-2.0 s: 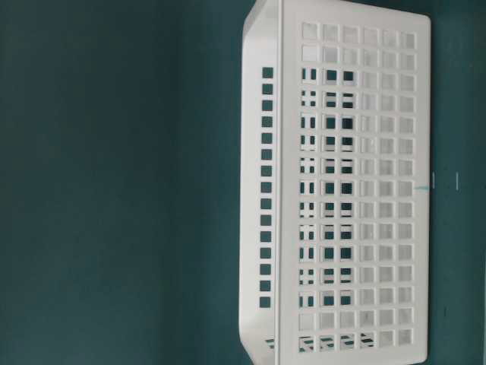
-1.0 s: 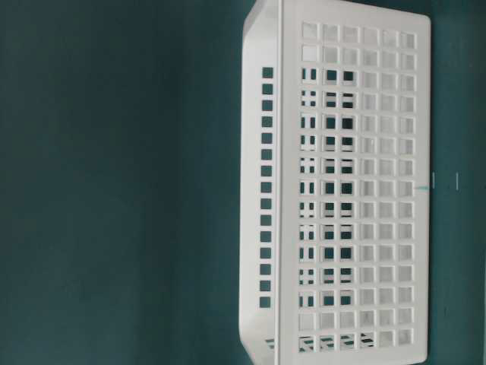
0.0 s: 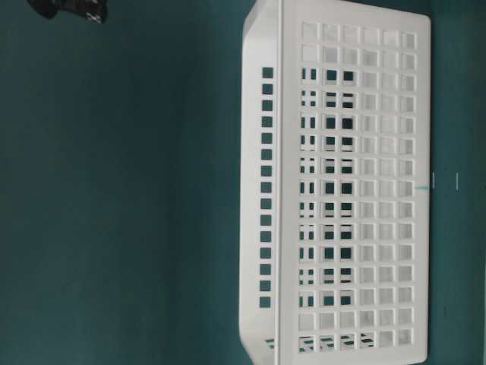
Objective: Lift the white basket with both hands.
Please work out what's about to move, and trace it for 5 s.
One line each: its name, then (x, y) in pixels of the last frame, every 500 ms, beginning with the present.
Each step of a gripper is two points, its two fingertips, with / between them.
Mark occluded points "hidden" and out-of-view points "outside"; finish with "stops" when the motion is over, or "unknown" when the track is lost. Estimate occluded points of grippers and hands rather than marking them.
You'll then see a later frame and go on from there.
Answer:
white plastic basket: (336, 182) (336, 182) (336, 182) (336, 182) (336, 182) (336, 182) (335, 184) (335, 185) (330, 185) (316, 183) (316, 181)
left gripper: outside outside (192, 351)/(194, 356) (210, 325)/(211, 330) (267, 319)/(267, 323) (310, 327)/(311, 333) (318, 335)/(317, 346) (325, 343)/(324, 359) (323, 346)/(321, 363) (310, 346)/(307, 363) (308, 349)/(305, 363)
right gripper: outside outside (218, 25)/(218, 21) (233, 40)/(233, 36) (272, 54)/(272, 50) (307, 62)/(307, 54) (320, 54)/(318, 37) (332, 46)/(329, 21) (332, 42)/(330, 13) (318, 40)/(316, 11) (315, 31)/(313, 6)

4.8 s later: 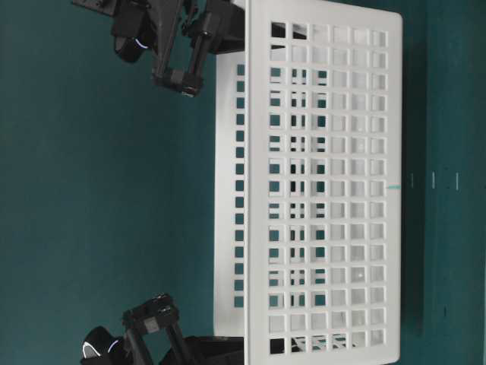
white plastic basket: (308, 181) (329, 180) (354, 182) (376, 184) (390, 185) (395, 187) (400, 188) (402, 187) stops
left gripper: (303, 344)/(301, 363) (317, 356)/(313, 363) (334, 363)/(328, 363) (357, 363)/(350, 363) (375, 363)/(369, 363) (384, 363)/(378, 363) (393, 363)/(387, 363) (392, 363)/(388, 363) (386, 361)/(386, 363) (342, 360)/(343, 363) outside
right gripper: (308, 37)/(306, 9) (327, 21)/(325, 0) (354, 3)/(348, 0) (372, 0)/(366, 0) (388, 0)/(382, 0) (396, 0)/(389, 0) (402, 0)/(396, 0) (402, 5)/(399, 1) (400, 11)/(399, 4) (376, 11)/(376, 5) outside

